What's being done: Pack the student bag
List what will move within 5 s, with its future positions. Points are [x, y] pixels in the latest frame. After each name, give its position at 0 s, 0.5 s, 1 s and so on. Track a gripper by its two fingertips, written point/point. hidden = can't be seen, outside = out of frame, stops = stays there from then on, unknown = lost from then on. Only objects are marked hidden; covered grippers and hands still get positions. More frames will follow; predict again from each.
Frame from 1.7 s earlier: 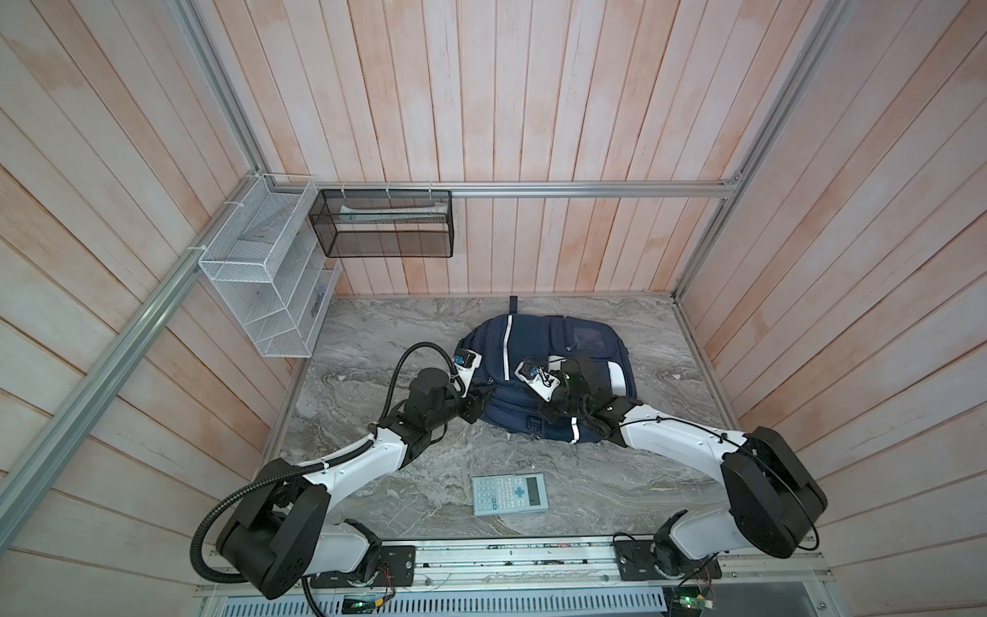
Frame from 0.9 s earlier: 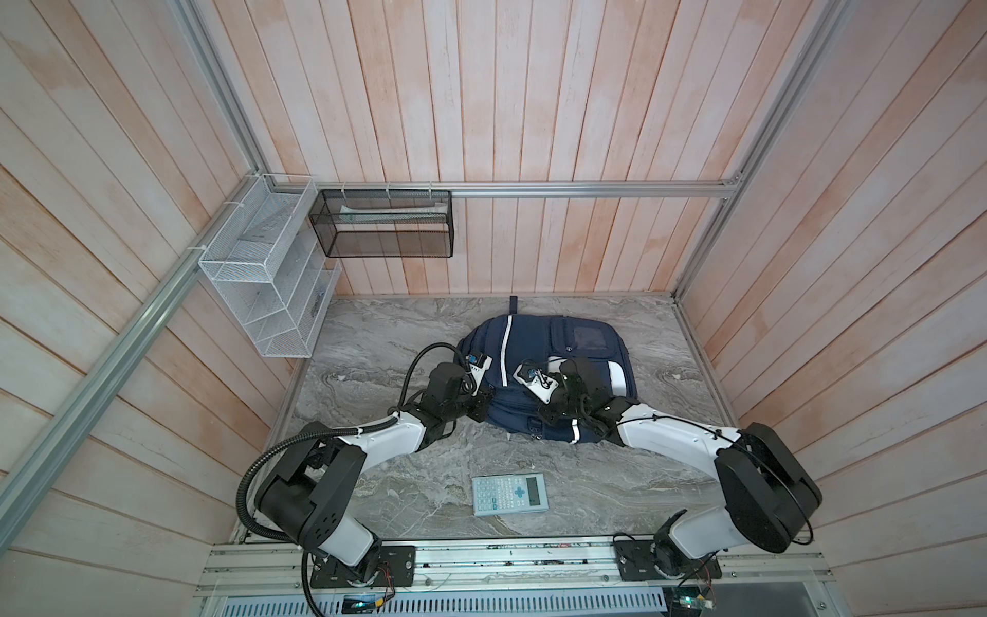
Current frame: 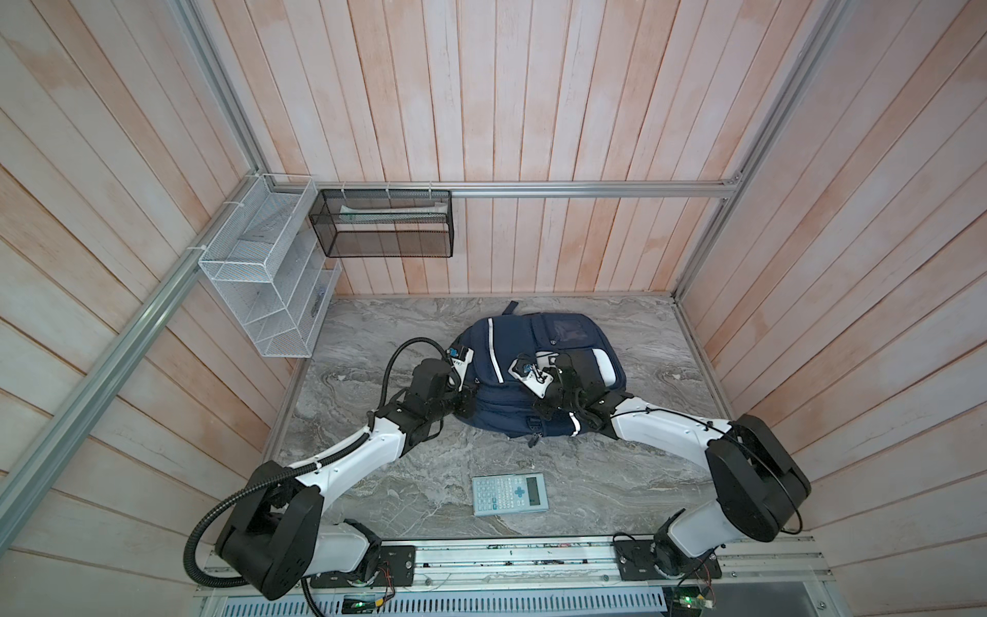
navy blue backpack: [537, 372] [524, 372] [512, 372] [500, 372] [491, 373] [489, 375] [489, 377] [490, 373] [480, 378] stops
robot's left gripper: [478, 387]/[478, 387] [496, 409]/[497, 409] [494, 410]/[494, 410] [443, 386]/[443, 386] [473, 409]/[474, 409] [488, 416]/[489, 416] [453, 404]/[453, 404] [454, 399]/[454, 399] [454, 405]/[454, 405] [455, 406]/[456, 406] [492, 412]/[492, 412]
robot's right gripper: [521, 387]/[522, 385] [506, 412]/[516, 388] [501, 402]/[501, 399] [507, 401]/[508, 400] [531, 388]/[542, 370] [495, 417]/[502, 395] [487, 408]/[488, 406] [506, 397]/[506, 396] [511, 398]/[511, 397] [531, 378]/[533, 376] [541, 346]/[543, 343]

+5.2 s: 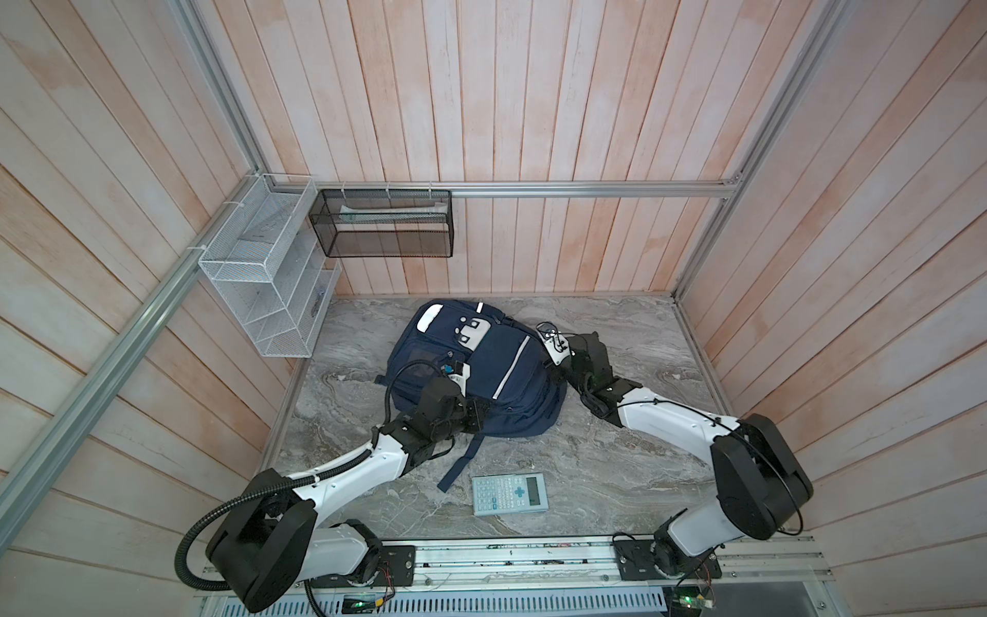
light blue calculator: [510, 494] [510, 494] [510, 494] [515, 488] [524, 477] [524, 477] [537, 488] [560, 498] [572, 487] [575, 482] [583, 475]
robot's left gripper: [484, 405]/[489, 404] [468, 432]/[488, 434] [462, 494]/[462, 494] [478, 509]/[478, 509] [502, 511]/[504, 512] [496, 468]/[499, 468] [503, 481]/[503, 481] [543, 476]/[543, 476] [550, 462]/[562, 464] [524, 447]/[544, 450] [477, 418]/[499, 419]
robot's right gripper: [542, 353]/[558, 341] [542, 429]/[567, 419] [549, 495]/[556, 493] [551, 486]/[555, 485] [553, 442]/[566, 440] [543, 484]/[570, 486] [529, 478]/[555, 483] [551, 466]/[578, 471] [562, 453]/[593, 458] [552, 481]/[589, 482] [556, 480]/[589, 479]

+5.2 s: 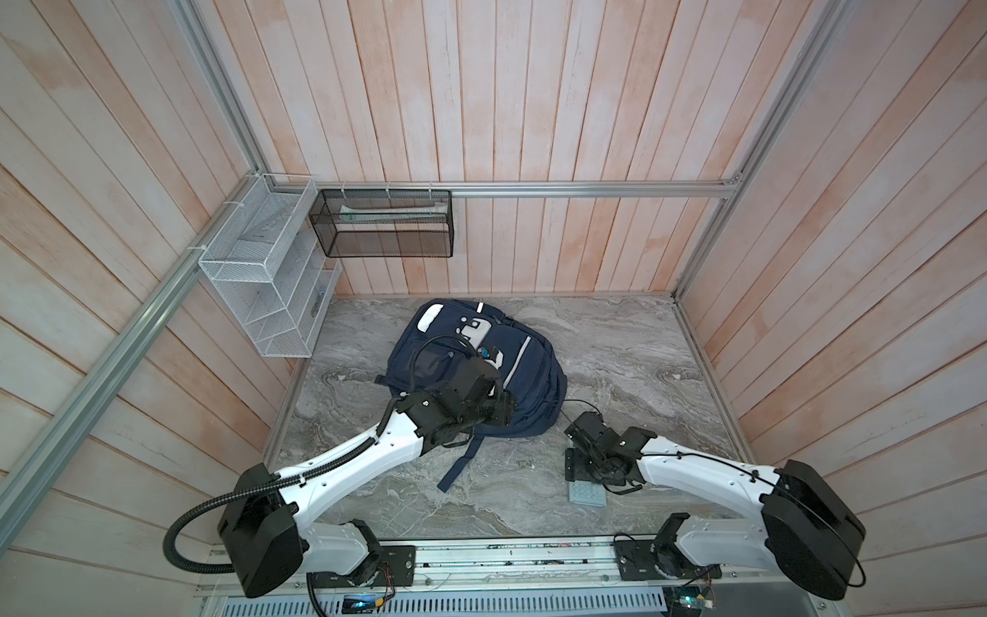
navy blue backpack: [475, 369] [475, 369] [473, 369] [471, 369] [464, 368] [448, 366] stops
light blue calculator: [586, 472] [597, 444] [588, 416] [565, 383] [523, 352] [507, 354] [497, 356] stops
robot's left gripper: [493, 397]/[515, 401] [515, 377]/[540, 393] [525, 379]/[526, 380] [521, 367]/[522, 367] [502, 345]/[503, 346] [495, 351]/[496, 351] [482, 349]/[482, 349] [481, 349]/[482, 349] [483, 352]/[484, 352] stops
robot's right gripper: [569, 469]/[601, 472] [583, 436]/[614, 442] [572, 418]/[603, 422] [551, 384]/[579, 387] [505, 348]/[529, 353] [490, 353]/[514, 359] [474, 349]/[497, 357] [474, 351]/[496, 359] [496, 358]/[502, 361] [488, 361]/[494, 363] [503, 366]/[507, 367]

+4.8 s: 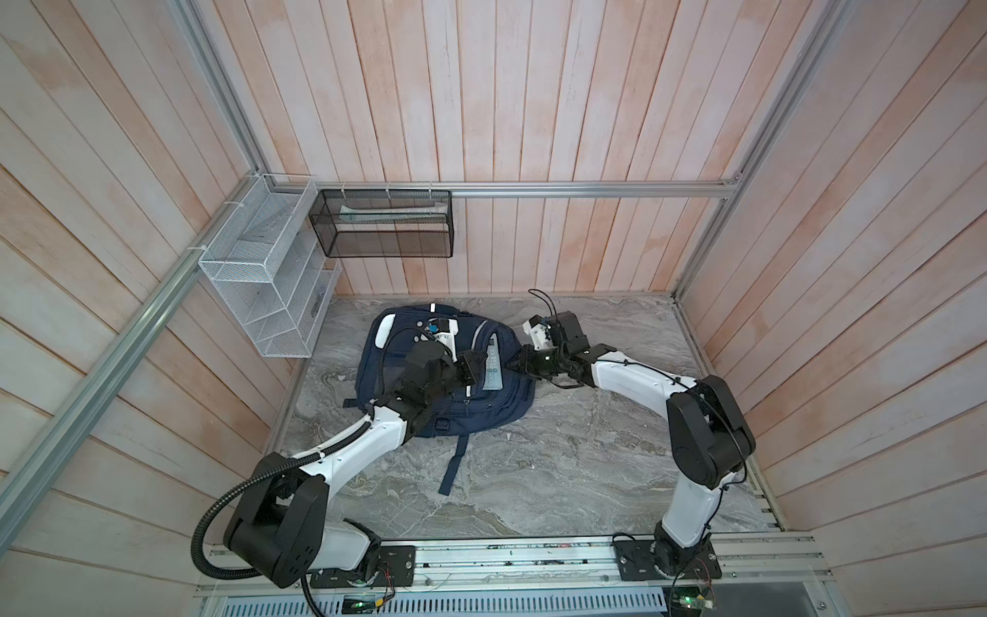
navy blue backpack: [444, 369] [445, 371] [446, 372] [446, 372] [446, 372] [446, 372] [447, 372] [449, 375] [461, 378] [491, 385] [493, 386]
robot's left gripper: [486, 355]/[487, 355] [490, 359]/[491, 359] [490, 360]/[501, 358] [453, 374]/[474, 370] [441, 392]/[457, 385] [450, 405]/[467, 396] [456, 396]/[460, 394] [457, 400]/[457, 400] [455, 398]/[456, 397] [429, 392]/[443, 385] [466, 422]/[466, 422]
robot's right gripper: [504, 366]/[509, 368] [484, 369]/[487, 370] [503, 370]/[507, 371] [483, 410]/[501, 406] [460, 410]/[472, 407] [466, 412]/[467, 411] [467, 414]/[468, 414] [509, 407]/[510, 406] [517, 407]/[518, 407] [485, 440]/[486, 439] [488, 439]/[489, 439]

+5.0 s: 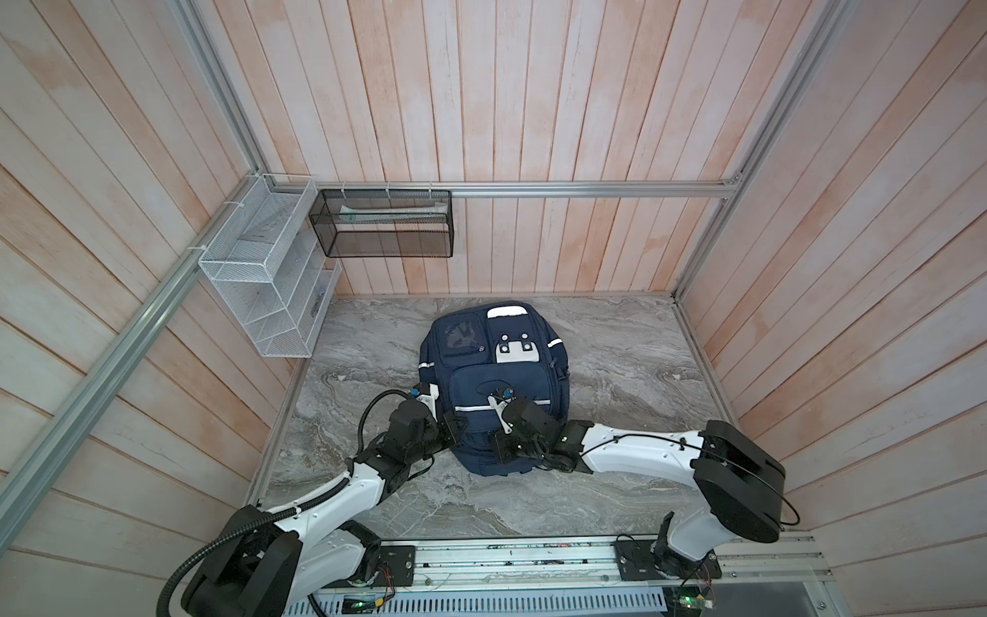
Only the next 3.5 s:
robot's left gripper: [466, 420]/[466, 420] [452, 411]/[452, 410] [417, 375]/[431, 366] [460, 410]/[467, 407] [488, 418]/[488, 418] [484, 419]/[509, 416] [360, 389]/[398, 380] [357, 380]/[393, 375]
robot's right gripper: [491, 438]/[491, 438] [545, 411]/[545, 411] [501, 440]/[501, 439] [498, 440]/[499, 439] [540, 417]/[541, 417] [566, 384]/[592, 383] [637, 378]/[674, 387] [633, 375]/[670, 380]

